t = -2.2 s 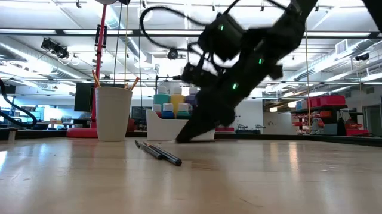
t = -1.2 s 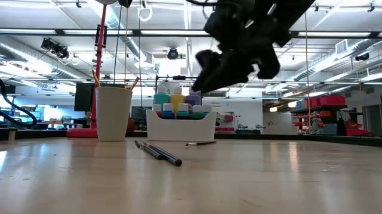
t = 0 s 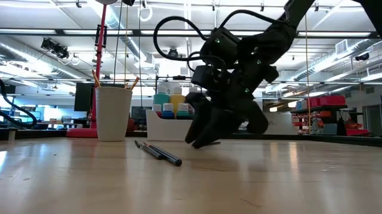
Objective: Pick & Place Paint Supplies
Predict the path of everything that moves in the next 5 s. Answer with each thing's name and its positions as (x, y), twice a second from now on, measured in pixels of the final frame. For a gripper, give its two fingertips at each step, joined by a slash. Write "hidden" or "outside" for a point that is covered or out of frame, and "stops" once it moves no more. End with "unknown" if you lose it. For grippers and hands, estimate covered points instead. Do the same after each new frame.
small black paintbrush: (206, 144) (204, 144) (209, 105) (214, 65) (239, 12) (242, 24) (241, 27) (241, 23) (246, 28) (219, 39) (172, 51)
robot's left gripper: outside outside outside outside outside outside outside outside outside (226, 12)/(227, 11) (167, 6)/(168, 6)
robot's right gripper: (198, 150)/(190, 145) (199, 149)/(195, 147) (196, 137)/(196, 137) (195, 39)/(195, 39) outside outside outside outside outside outside/(227, 3) (247, 39)/(240, 50)

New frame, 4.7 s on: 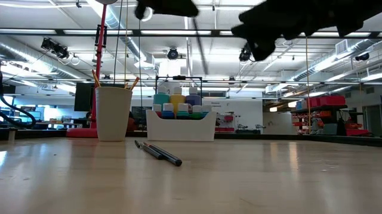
small black paintbrush: (199, 43) (153, 57) (116, 72) (114, 95) hidden hidden hidden hidden hidden hidden hidden
medium black paintbrush: (151, 152) (151, 152) (151, 152) (151, 152) (151, 152) (151, 152) (151, 152) (151, 152) (142, 151) (128, 151) (113, 150)
thin black paintbrush: (138, 144) (138, 144) (138, 144) (138, 144) (138, 144) (138, 144) (138, 144) (138, 144) (136, 144) (132, 144) (128, 143)
robot's left gripper: (199, 13)/(200, 12) (147, 9)/(148, 9) (118, 50)/(120, 49) (122, 77)/(124, 78) (130, 69)/(137, 70) (171, 25)/(178, 19) (171, 42)/(180, 31) (150, 121)/(165, 115) (145, 130)/(167, 127) (143, 141)/(164, 140) (151, 146)/(171, 145)
robot's right gripper: (240, 17)/(232, 30) (249, 46)/(243, 56) (253, 45)/(247, 56) (253, 44)/(246, 55) (252, 42)/(245, 53) (246, 30)/(238, 39) (232, 21)/(226, 28) (237, 17)/(226, 28) stops

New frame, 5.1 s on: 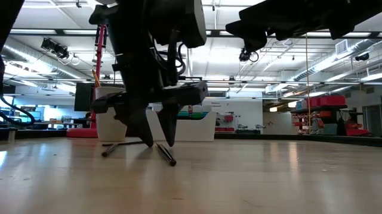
thick black paintbrush: (166, 154) (170, 155) (170, 155) (170, 155) (167, 152) (155, 116) (135, 34) (124, 50) (114, 89) (116, 105) (117, 103)
medium black paintbrush: (110, 150) (105, 149) stops
robot's left gripper: (152, 146)/(172, 145) (179, 138)/(180, 138) (178, 137)/(183, 137) (176, 144)/(190, 143) (184, 145)/(184, 145) (183, 107)/(184, 107) (151, 14)/(151, 14) (138, 23)/(138, 23) (123, 59)/(124, 60) (121, 74)/(125, 76) (143, 40)/(152, 42)

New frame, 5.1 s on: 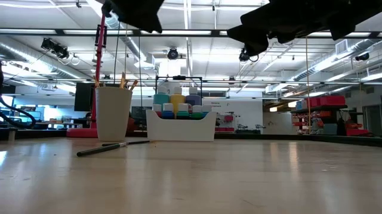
medium black paintbrush: (103, 149) (103, 149) (103, 149) (103, 149) (103, 149) (103, 149) (103, 149) (92, 149) (111, 134) (138, 40) (130, 58)
robot's left gripper: (151, 32)/(160, 33) (150, 37)/(157, 30) (146, 70)/(152, 64) (152, 85)/(158, 83) (129, 110)/(135, 109) (128, 120)/(137, 119) (120, 136)/(132, 137) (127, 149)/(131, 149) (151, 122)/(152, 122) (161, 26)/(161, 26) (155, 18)/(155, 18)
robot's right gripper: (241, 21)/(228, 34) (244, 29)/(231, 42) (243, 27)/(230, 40) stops

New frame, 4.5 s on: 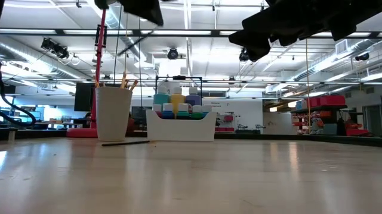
medium black paintbrush: (138, 40) (130, 58) (122, 78) (112, 103) (111, 106) (111, 106) hidden hidden hidden hidden hidden
robot's left gripper: (161, 26)/(161, 26) (155, 18)/(155, 18) (134, 59)/(134, 59) (125, 73)/(128, 74) (139, 67)/(145, 69) (167, 82)/(174, 82) (140, 124)/(149, 122) (141, 125)/(148, 124) (136, 134)/(143, 134) (125, 137)/(133, 137) (130, 139)/(138, 138)

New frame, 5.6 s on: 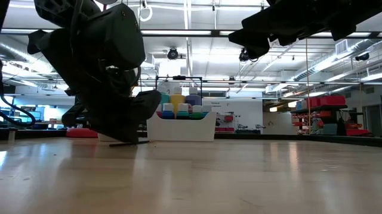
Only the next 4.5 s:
thin black paintbrush: (131, 143) (141, 144) (153, 146) (177, 148) (180, 145) (183, 142) (186, 140) (183, 142) (180, 143) (176, 137)
robot's left gripper: (130, 144)/(136, 144) (132, 154)/(133, 154) (150, 147)/(151, 147) (174, 146)/(175, 146) (174, 145)/(176, 145) (177, 142)/(178, 142) (183, 137)/(184, 137) (183, 137)/(184, 137) (186, 143)/(189, 142) (217, 108)/(228, 109)
robot's right gripper: (243, 25)/(229, 38) (242, 24)/(229, 38) (242, 33)/(228, 44) (233, 135)/(220, 129) (229, 141)/(219, 138) (229, 144)/(221, 140) (229, 144)/(221, 140) (226, 143)/(225, 142) (224, 141)/(224, 141) (216, 126)/(216, 126)

